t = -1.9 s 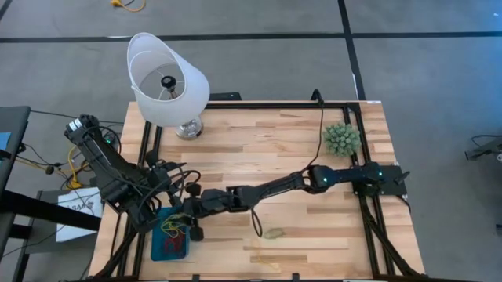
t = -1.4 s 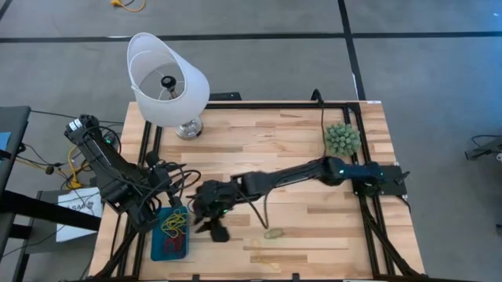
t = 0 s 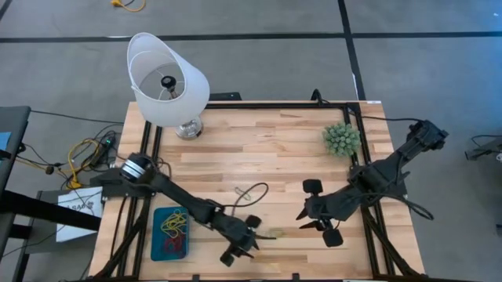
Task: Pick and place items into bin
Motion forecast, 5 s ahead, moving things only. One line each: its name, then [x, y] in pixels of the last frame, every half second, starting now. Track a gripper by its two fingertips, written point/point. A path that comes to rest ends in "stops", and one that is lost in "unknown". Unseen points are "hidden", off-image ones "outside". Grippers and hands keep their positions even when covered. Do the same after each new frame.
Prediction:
yellow rubber band: [264, 255] [264, 256] [259, 257] [232, 252] [196, 238] [175, 228] [174, 224] [174, 223] hidden hidden [170, 226]
robot's left gripper: [257, 251]/[253, 257] [263, 258]/[257, 264] [257, 252]/[254, 255] [236, 246]/[236, 246] [187, 223]/[187, 223] [169, 221]/[169, 221] [165, 214]/[165, 214] [166, 217]/[167, 221] [191, 212]/[191, 218] [204, 198]/[204, 203] [208, 182]/[209, 188]
robot's right gripper: [300, 226]/[297, 219] [298, 230]/[296, 222] [297, 230]/[295, 223] [297, 230]/[295, 223] [288, 223]/[287, 216] [281, 223]/[279, 216] [277, 227]/[277, 220] [270, 218]/[270, 212] [286, 238]/[287, 232] [278, 225]/[280, 219] [277, 229]/[279, 223]

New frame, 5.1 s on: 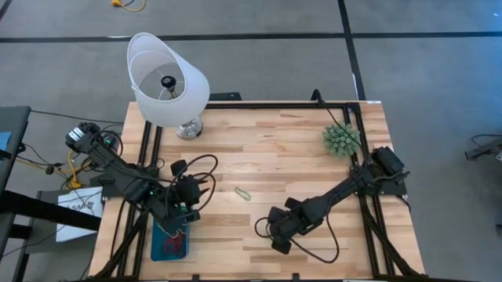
yellow-green rubber band: hidden hidden hidden [264, 233] [239, 231] [211, 218] [180, 222] stops
robot's left gripper: [208, 182]/[209, 188] [208, 181]/[210, 186] [209, 179]/[211, 185] [230, 193]/[230, 198] [229, 184]/[230, 189] [213, 162]/[214, 168] [212, 160]/[213, 166] [211, 160]/[212, 166] [208, 165]/[208, 171] [196, 163]/[198, 169] [222, 188]/[223, 193]
robot's right gripper: [277, 231]/[279, 225] [278, 232]/[280, 227] [279, 228]/[279, 227] [270, 234]/[270, 234] [236, 231]/[236, 231] [207, 214]/[207, 214] [177, 220]/[177, 220] [174, 227]/[174, 222] [198, 241]/[196, 233] [271, 196]/[270, 187] [312, 180]/[315, 170]

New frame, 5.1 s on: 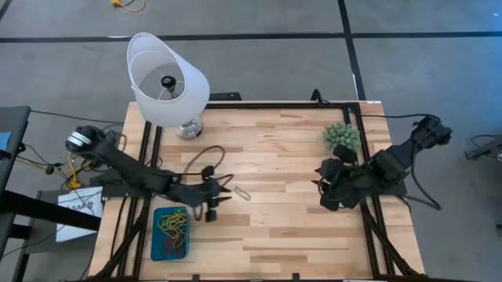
green rubber band: [242, 193] hidden hidden hidden [179, 221] [179, 234] stops
robot's left gripper: [230, 191]/[230, 196] [249, 198]/[249, 202] [247, 198]/[247, 199] [215, 211]/[215, 211] [173, 226]/[173, 226] [173, 235]/[173, 238] [177, 228]/[178, 234] [172, 225]/[172, 231] [170, 182]/[170, 189] [198, 193]/[196, 200] [201, 181]/[199, 188]
robot's right gripper: [313, 180]/[315, 171] [308, 193]/[311, 184] [306, 197]/[308, 188] [300, 201]/[302, 192] [294, 201]/[296, 192] [294, 201]/[296, 192] [295, 202]/[297, 194] [300, 202]/[301, 193] [326, 201]/[322, 192] [325, 198]/[320, 189] [335, 194]/[329, 185]

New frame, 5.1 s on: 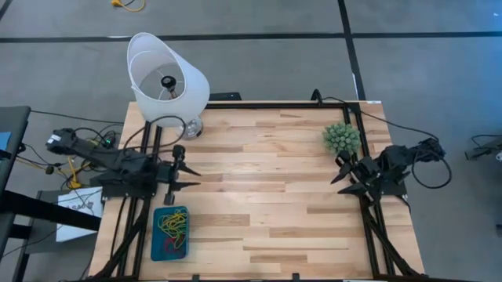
robot's left gripper: [202, 177]/[201, 183] [188, 168]/[187, 175] [193, 177]/[191, 183] [190, 170]/[189, 176] [190, 174]/[189, 180] [195, 176]/[194, 182] stops
robot's right gripper: [337, 192]/[331, 184] [332, 192]/[326, 183] [329, 193]/[324, 185] [331, 198]/[326, 190] [327, 193]/[322, 185] [323, 193]/[319, 186] stops

